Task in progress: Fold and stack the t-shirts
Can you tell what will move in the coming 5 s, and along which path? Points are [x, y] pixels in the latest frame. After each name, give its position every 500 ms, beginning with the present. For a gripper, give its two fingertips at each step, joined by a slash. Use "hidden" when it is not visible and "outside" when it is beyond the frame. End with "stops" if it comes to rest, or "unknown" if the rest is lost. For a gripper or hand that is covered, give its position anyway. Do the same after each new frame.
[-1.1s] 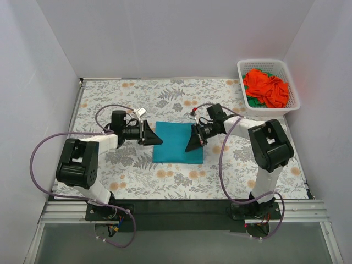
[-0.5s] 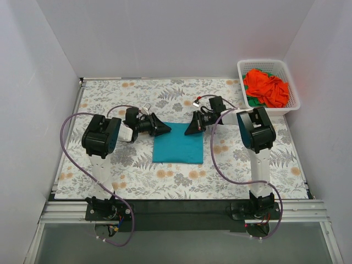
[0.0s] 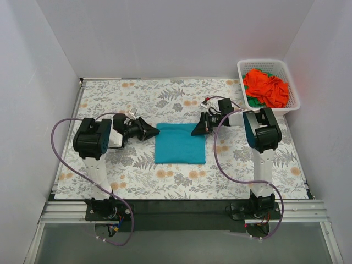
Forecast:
folded teal t-shirt: [180, 144] [180, 144] [176, 142] [175, 141] [175, 141] [174, 140] [165, 133] [127, 119] [109, 110] [105, 110] [101, 111]
robot's left gripper: [159, 132]/[160, 130] [172, 121]/[173, 120] [168, 125]/[168, 124] [159, 124]/[160, 122] [142, 96]/[153, 93] [170, 139]/[187, 143] [155, 135]/[173, 135] [116, 124]/[133, 124] [100, 115]/[115, 116] [95, 114]/[109, 116] [90, 116]/[106, 118]
robot's right gripper: [191, 133]/[191, 133] [188, 117]/[188, 117] [187, 125]/[187, 125] [191, 123]/[191, 123] [201, 96]/[206, 95] [211, 115]/[221, 114] [213, 117]/[222, 117] [214, 119]/[223, 119] stops

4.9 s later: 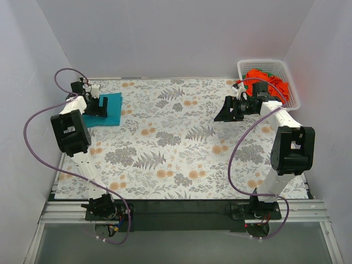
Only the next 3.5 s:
folded teal t-shirt: [101, 110] [100, 113] [100, 113] [100, 108] [100, 100] [101, 94] stops
robot's left gripper: [91, 115]/[106, 116] [92, 133]/[108, 132] [92, 137]/[109, 135] [89, 126]/[105, 124] [90, 117]/[106, 116] [92, 110]/[108, 110] [94, 111]/[110, 111] [95, 94]/[114, 94]
robot's right gripper: [215, 119]/[224, 120] [215, 118]/[224, 119] [215, 118]/[224, 118] [215, 119]/[224, 119] [215, 119]/[224, 119] [215, 120]/[223, 120] [215, 120]/[223, 120] [225, 116]/[235, 115]

